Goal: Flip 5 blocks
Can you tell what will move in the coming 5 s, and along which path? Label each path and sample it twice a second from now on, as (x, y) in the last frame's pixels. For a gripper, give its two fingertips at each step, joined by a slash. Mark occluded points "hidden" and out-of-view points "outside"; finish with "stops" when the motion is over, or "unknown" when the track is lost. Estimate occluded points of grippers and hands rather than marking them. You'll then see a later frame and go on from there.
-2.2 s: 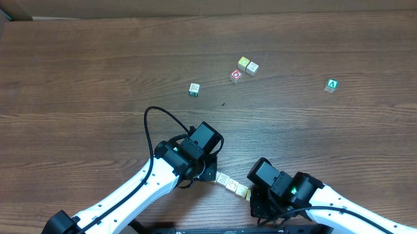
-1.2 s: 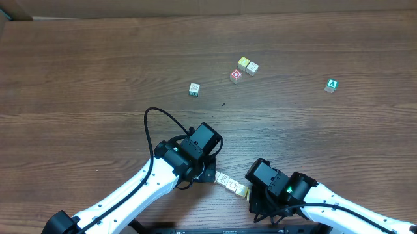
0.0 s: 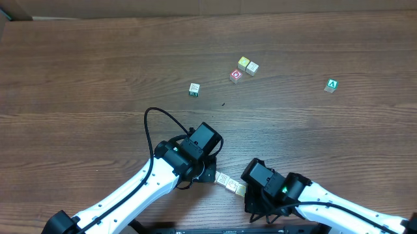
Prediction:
robot's left gripper: (203, 171)/(203, 171) (203, 171)/(203, 171) (203, 171)/(203, 171) (203, 171)/(203, 171) (202, 172)/(202, 172) (202, 172)/(202, 172) (195, 166)/(195, 166) (194, 162)/(194, 162) (203, 171)/(203, 171) (205, 173)/(205, 173) (205, 173)/(205, 174)
robot's right gripper: (251, 207)/(251, 207) (253, 209)/(253, 209) (262, 204)/(262, 204) (262, 199)/(262, 199) (258, 197)/(258, 197) (261, 201)/(261, 201) (258, 203)/(258, 203) stops

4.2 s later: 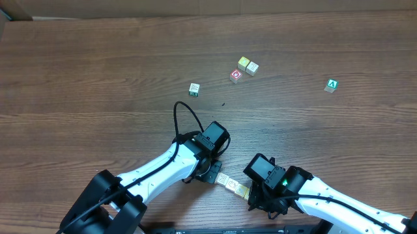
wooden block with hammer picture: (213, 175) (213, 174) (213, 173) (212, 172) (211, 171) (210, 168) (210, 165) (210, 163) (211, 162) stops
pale wooden picture block: (222, 179) (222, 179) (222, 178) (221, 178) (219, 178) (217, 175) (216, 173) (216, 172) stops
pale wooden picture block: (231, 185) (231, 185) (231, 185) (230, 185) (227, 185) (225, 183) (223, 181) (222, 180) (221, 178) stops
wooden block with yellow face: (240, 190) (240, 190) (240, 190) (239, 191) (237, 192) (233, 190) (230, 189) (228, 188) (227, 187) stops
wooden block with yellow face: (250, 195) (249, 195) (249, 196) (248, 197) (246, 198) (242, 197) (237, 196) (236, 196) (233, 195) stops
robot's left gripper: (205, 173)/(205, 173) (205, 173)/(205, 173) (205, 173)/(205, 173) (205, 170)/(205, 170) (204, 169)/(204, 169) (202, 166)/(202, 166) (201, 161)/(201, 161) (203, 158)/(203, 158) (203, 156)/(203, 156) (203, 155)/(203, 155) (203, 152)/(203, 152)
robot's right gripper: (258, 204)/(258, 204) (257, 202)/(258, 202) (257, 201)/(257, 201) (255, 201)/(255, 201) (252, 201)/(252, 201) (247, 202)/(247, 202) (243, 202)/(243, 202) (242, 202)/(242, 202) (239, 201)/(239, 201) (237, 201)/(237, 201) (235, 200)/(235, 200)

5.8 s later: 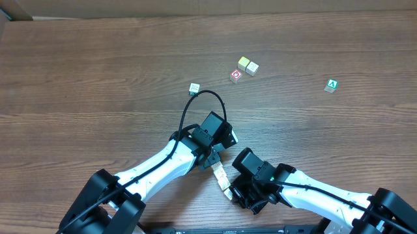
pale wooden picture block: (220, 175) (220, 174) (219, 173) (219, 172) (219, 171) (219, 170) (218, 169) (218, 168) stops
wooden block with yellow face: (224, 184) (223, 183) (222, 182) (221, 182) (221, 181) (221, 179) (220, 178) (219, 177) stops
wooden block with yellow face: (229, 193) (229, 193) (227, 192) (225, 191) (224, 190) (224, 189) (223, 188) (222, 187) stops
robot's left gripper: (208, 149)/(208, 149) (208, 149)/(208, 149) (211, 145)/(211, 145) (211, 145)/(211, 145) (210, 143)/(210, 143) (211, 141)/(211, 141) (212, 140)/(212, 140) stops
robot's right gripper: (233, 200)/(233, 200) (232, 199)/(232, 199) (231, 199)/(231, 199) (229, 198)/(229, 198) (224, 196)/(224, 196) (223, 196)/(223, 196) (223, 195)/(223, 195) stops

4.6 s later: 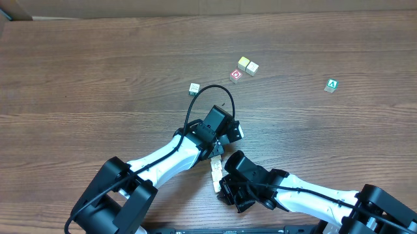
robot's left gripper: (214, 138)/(214, 138) (214, 138)/(214, 138) (216, 139)/(216, 139) (216, 139)/(216, 139) (214, 138)/(214, 138) (216, 137)/(216, 137) (216, 136)/(216, 136) (217, 135)/(217, 136) (217, 135)/(217, 135) (217, 133)/(217, 133) (208, 127)/(208, 127)

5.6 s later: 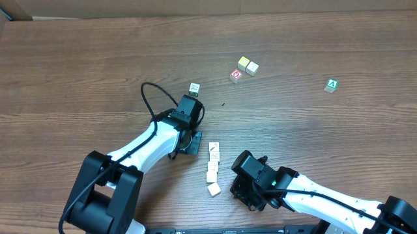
robot's left gripper: (187, 146)/(187, 146) (184, 171)/(184, 171) (189, 195)/(189, 195) (196, 208)/(196, 208) (201, 201)/(202, 201) (201, 201)/(201, 201) (201, 201)/(201, 201) (199, 199)/(199, 199) (200, 194)/(200, 194) (204, 188)/(204, 188) (201, 191)/(201, 191)
robot's right gripper: (237, 195)/(237, 195) (236, 194)/(236, 194) (230, 194)/(230, 194) (226, 193)/(226, 193) (223, 193)/(223, 193) (222, 196)/(222, 196) (218, 198)/(218, 198) (222, 199)/(222, 199) (221, 191)/(221, 191) stops

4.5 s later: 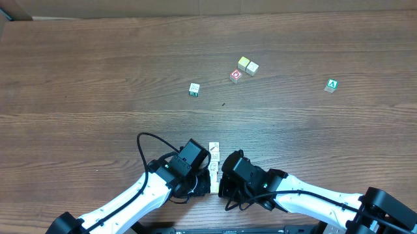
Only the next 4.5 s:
robot's left gripper: (204, 188)/(204, 188) (201, 191)/(201, 191) (200, 192)/(200, 192) (201, 190)/(202, 190) (202, 190)/(202, 190) (204, 186)/(204, 186) (197, 191)/(197, 191) stops
robot's right gripper: (221, 191)/(221, 191) (220, 191)/(220, 191) (218, 189)/(218, 189) (223, 190)/(223, 190) (225, 188)/(225, 188) (225, 188)/(225, 188) (228, 183)/(228, 183) (232, 159)/(232, 159) (230, 159)/(230, 159) (225, 160)/(225, 160)

